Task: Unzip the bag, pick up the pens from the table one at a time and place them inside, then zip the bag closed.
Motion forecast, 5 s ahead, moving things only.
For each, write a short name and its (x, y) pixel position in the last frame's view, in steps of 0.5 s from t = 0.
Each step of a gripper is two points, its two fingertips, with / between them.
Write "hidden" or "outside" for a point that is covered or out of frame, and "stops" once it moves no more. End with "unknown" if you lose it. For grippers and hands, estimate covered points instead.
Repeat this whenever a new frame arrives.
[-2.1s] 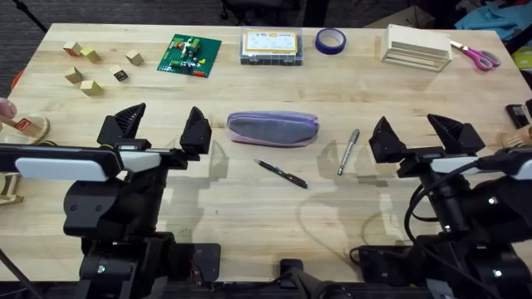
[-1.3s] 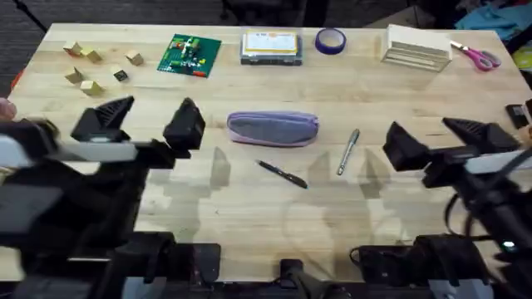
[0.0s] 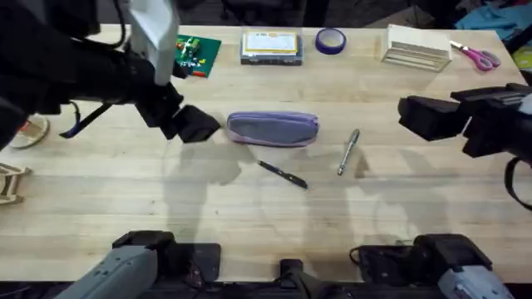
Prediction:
robot's left gripper: (189, 75)/(217, 114) (228, 94)/(230, 136) (236, 96)/(235, 137) (236, 89)/(235, 131) (242, 101)/(240, 136) (246, 115)/(245, 123) stops
robot's right gripper: (405, 94)/(456, 89) (405, 94)/(456, 89) (405, 94)/(456, 89) (405, 95)/(456, 88) (405, 95)/(456, 89) (405, 95)/(456, 89) (403, 95)/(453, 89) (383, 98)/(423, 97) (340, 101)/(365, 110) (329, 104)/(349, 122) (327, 108)/(347, 125)

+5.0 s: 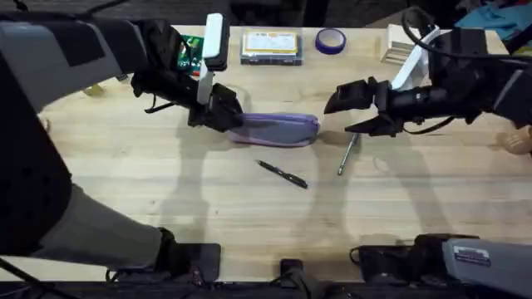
robot's right gripper: (327, 108)/(347, 125) (318, 105)/(336, 116) (309, 113)/(323, 128) (303, 117)/(314, 126) (313, 113)/(316, 118) (314, 115)/(314, 115) (314, 109)/(314, 109) (288, 113)/(288, 113) (269, 107)/(269, 107) (242, 113)/(242, 113) (222, 104)/(222, 104)

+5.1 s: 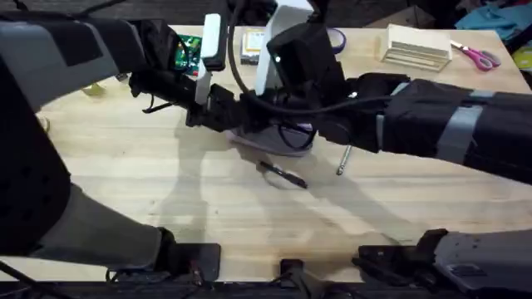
robot's left gripper: (244, 119)/(244, 120) (244, 119)/(244, 120) (245, 103)/(244, 137) (244, 99)/(243, 135) (228, 98)/(230, 141) (219, 97)/(223, 142) stops
robot's right gripper: (226, 110)/(226, 110) (244, 115)/(281, 95) (256, 110)/(296, 88) (256, 113)/(295, 90) (265, 100)/(304, 75) (283, 91)/(288, 87) (279, 86)/(279, 86) (270, 107)/(270, 107) (269, 115)/(269, 115) (270, 124)/(270, 124) (273, 125)/(273, 125)

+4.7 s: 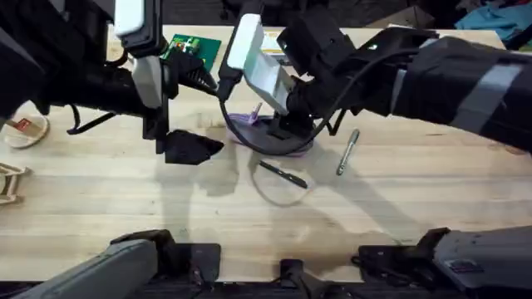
robot's right gripper: (271, 123)/(271, 123) (273, 128)/(273, 127) (268, 146)/(278, 110) (270, 134)/(285, 95) (302, 101)/(341, 69) (335, 104)/(386, 93) (354, 107)/(408, 109) (349, 121)/(397, 131) (347, 134)/(387, 147) (345, 136)/(384, 148) (336, 139)/(374, 149)

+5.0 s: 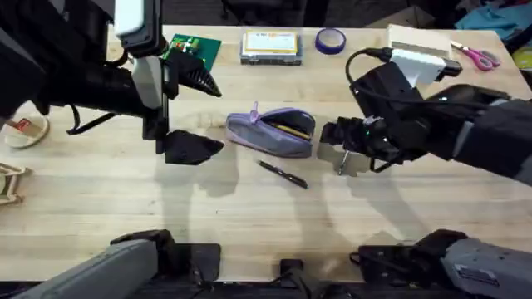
silver pen: (348, 152) (348, 152) (349, 152) (351, 122) (341, 79) (314, 72) (298, 99) (292, 119) (290, 128) (284, 131) (281, 132)
robot's right gripper: (336, 139)/(374, 149) (334, 145)/(365, 153) (350, 148)/(351, 149) (351, 127)/(352, 127) (341, 70)/(341, 70) (311, 71)/(311, 70) (289, 106)/(289, 106) (293, 130)/(293, 130) (301, 131)/(301, 131) (294, 128)/(294, 128) (289, 130)/(289, 130)

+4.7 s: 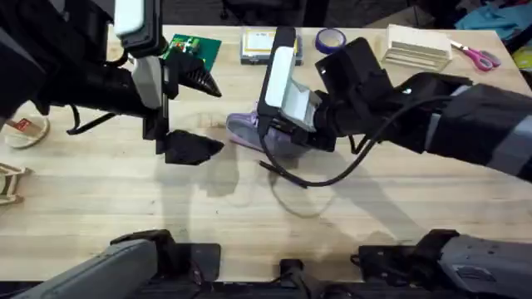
robot's right gripper: (292, 128)/(292, 127) (282, 122)/(283, 122) (274, 143)/(282, 104) (274, 142)/(283, 103) (287, 144)/(305, 103) (284, 164)/(312, 132) (283, 166)/(316, 143) (271, 180)/(306, 157) (257, 180)/(292, 162) (257, 183)/(290, 168) (273, 173)/(277, 171)

